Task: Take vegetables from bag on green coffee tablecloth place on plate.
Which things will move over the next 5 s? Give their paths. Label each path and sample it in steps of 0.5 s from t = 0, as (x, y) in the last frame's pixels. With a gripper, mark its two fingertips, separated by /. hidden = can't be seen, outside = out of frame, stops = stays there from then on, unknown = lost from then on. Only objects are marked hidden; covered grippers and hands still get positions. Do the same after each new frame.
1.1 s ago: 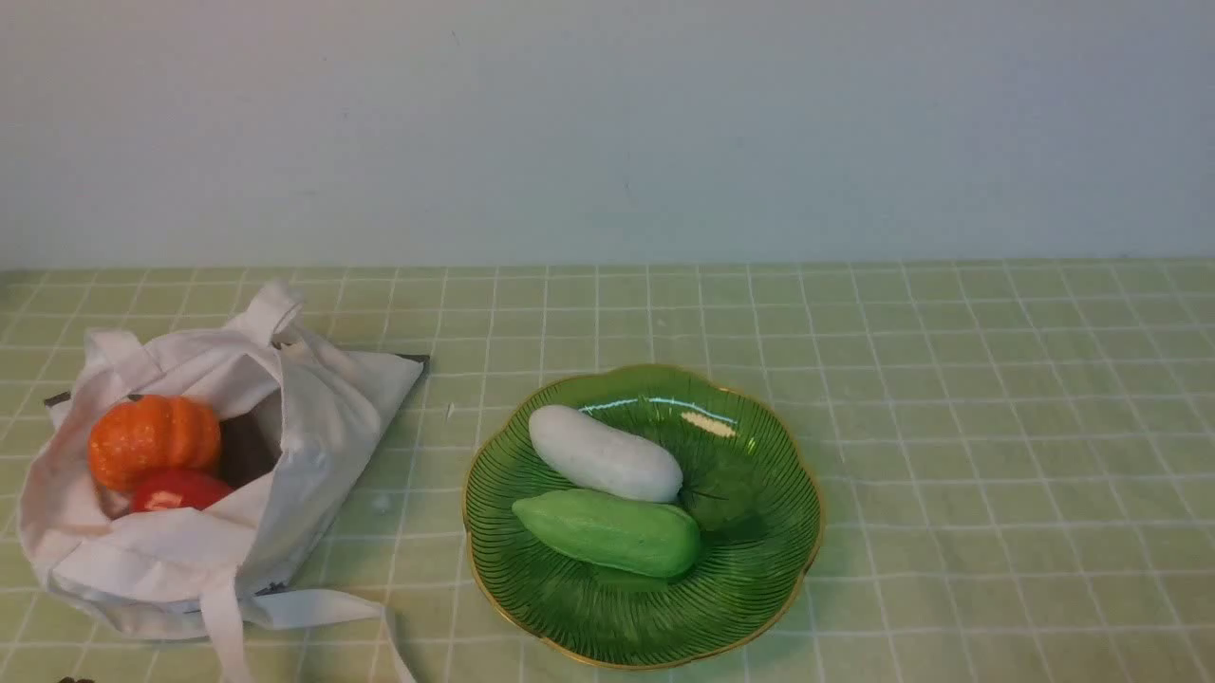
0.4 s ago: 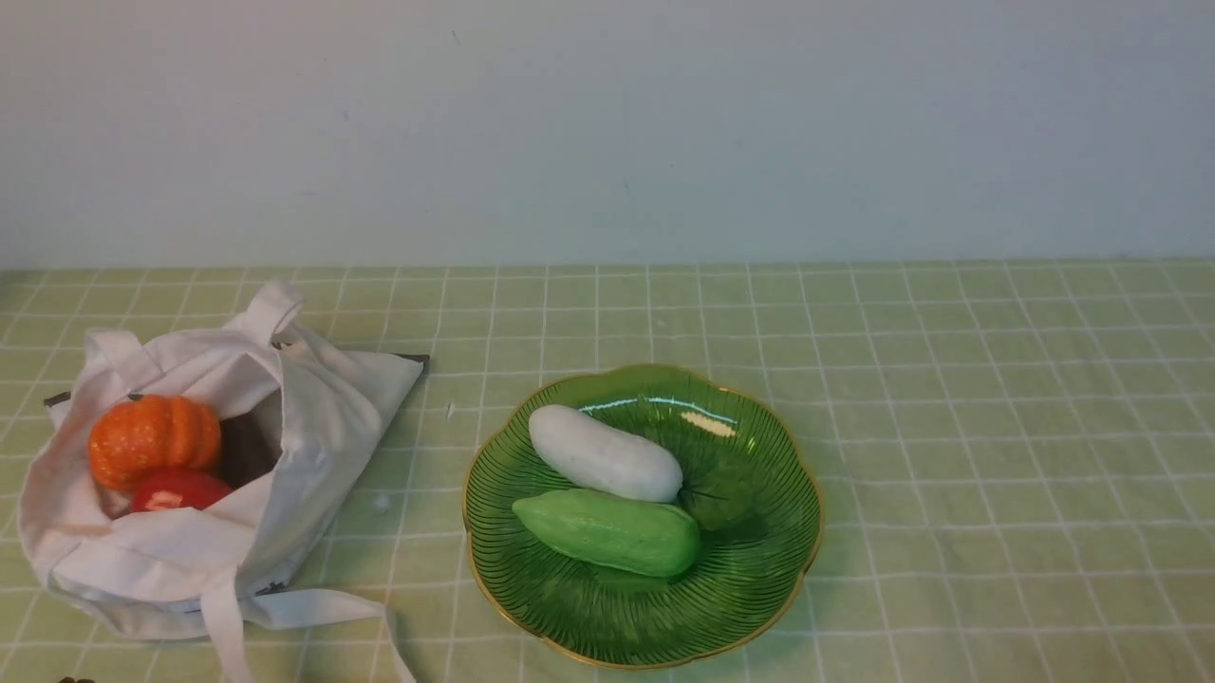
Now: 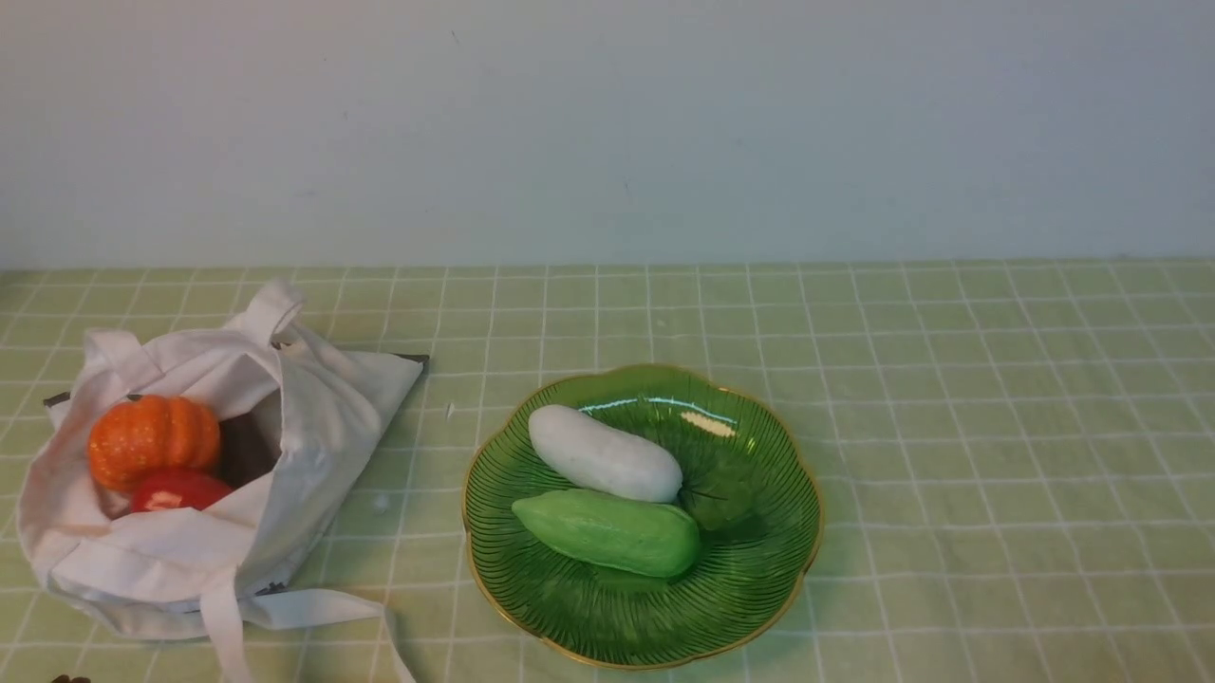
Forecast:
small orange pumpkin: (154, 444) (154, 444) (154, 444) (154, 444) (154, 444) (154, 444) (156, 446) (141, 409) (367, 401) (568, 522) (591, 565)
robot's left gripper: outside outside (65, 324)/(65, 324) (59, 452)/(62, 452) (91, 394)/(120, 404) (114, 399)/(196, 451) (137, 406)/(202, 453) (118, 362)/(198, 401) (309, 351)/(401, 375) (579, 494)/(651, 539) (588, 509)/(667, 555)

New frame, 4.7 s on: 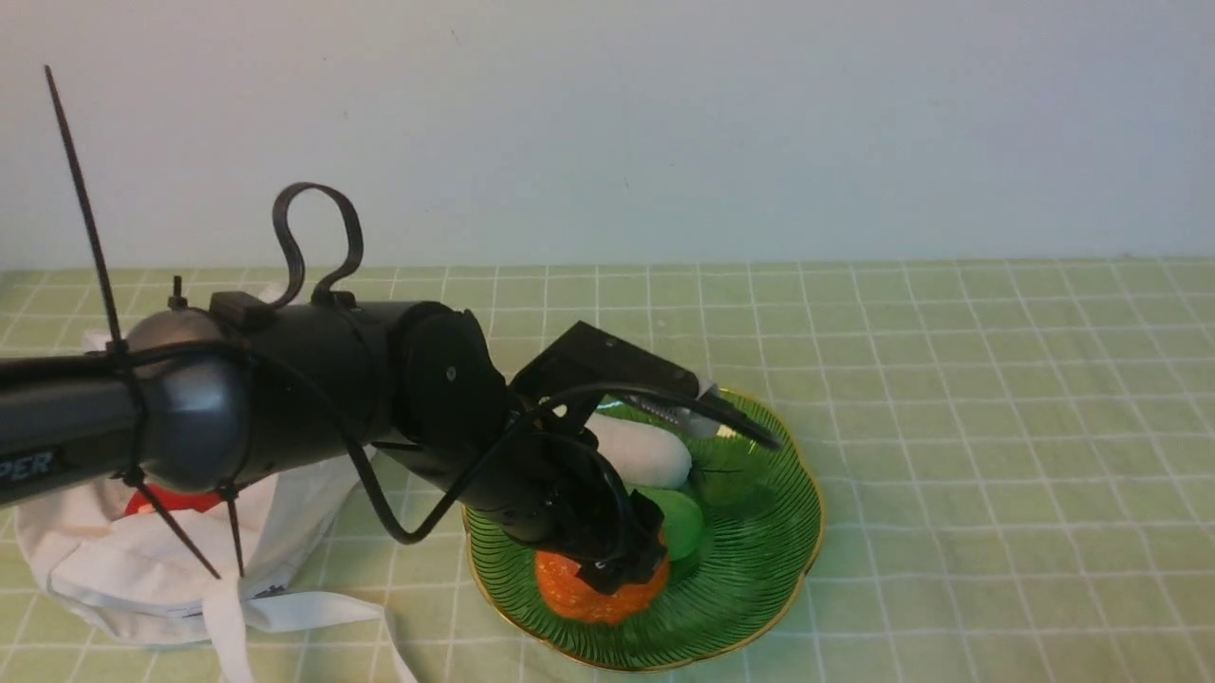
robot's left gripper: (585, 525)/(654, 568) (602, 460)/(690, 510) (491, 260)/(493, 261) (147, 319)/(147, 319) outside (16, 522)/(16, 522) outside stops

